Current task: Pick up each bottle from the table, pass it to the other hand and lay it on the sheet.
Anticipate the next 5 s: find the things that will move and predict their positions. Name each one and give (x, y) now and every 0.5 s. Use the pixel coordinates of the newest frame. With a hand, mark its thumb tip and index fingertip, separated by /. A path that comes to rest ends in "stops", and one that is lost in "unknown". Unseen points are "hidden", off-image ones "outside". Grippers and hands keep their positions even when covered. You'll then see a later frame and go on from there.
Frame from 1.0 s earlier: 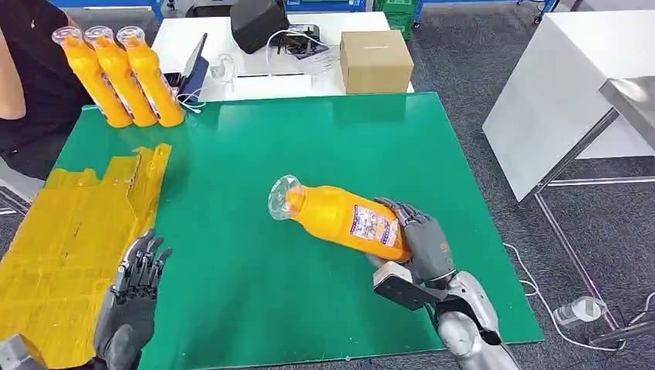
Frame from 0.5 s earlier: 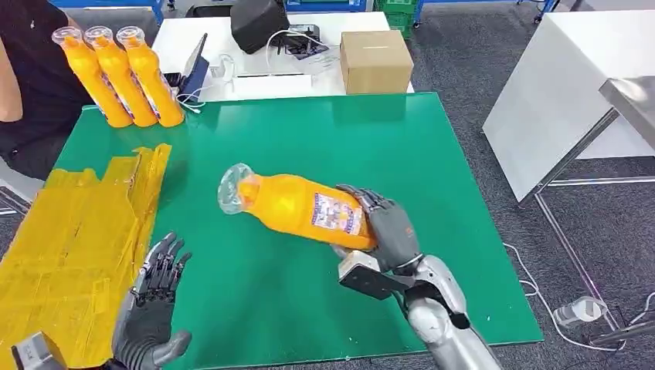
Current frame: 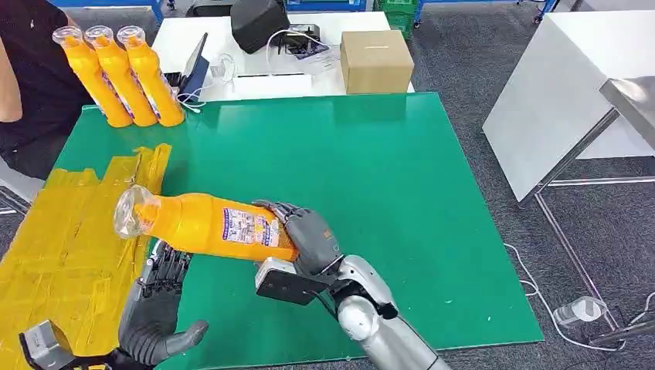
orange bottle with clear cap: (210, 225) (170, 263) (143, 291) (136, 305) (141, 311) (141, 303) (103, 278) (116, 290) (125, 279) (135, 277) (112, 275)
left robot hand: (204, 326)/(164, 239) (198, 322)/(167, 230) (192, 322)/(163, 235) (186, 326)/(149, 262) (192, 327)/(146, 272) (184, 321)/(137, 267) (113, 305)/(99, 252) (129, 308)/(142, 264) (136, 305)/(142, 257) (148, 308)/(136, 257) (160, 312)/(140, 252)
right robot hand: (258, 262)/(253, 202) (226, 293)/(214, 235) (206, 315)/(190, 259) (205, 324)/(190, 270) (206, 330)/(190, 273) (220, 333)/(204, 267) (269, 326)/(265, 248) (283, 309)/(281, 231) (283, 305)/(283, 226) (285, 304)/(285, 225) (292, 308)/(290, 225)
human hand: outside outside outside (61, 142)/(52, 172) (56, 150)/(53, 170) (48, 160)/(53, 168) (48, 158)/(54, 166) (49, 164)/(53, 171) (26, 189)/(26, 203) (42, 212)/(28, 238) (86, 230)/(54, 261)

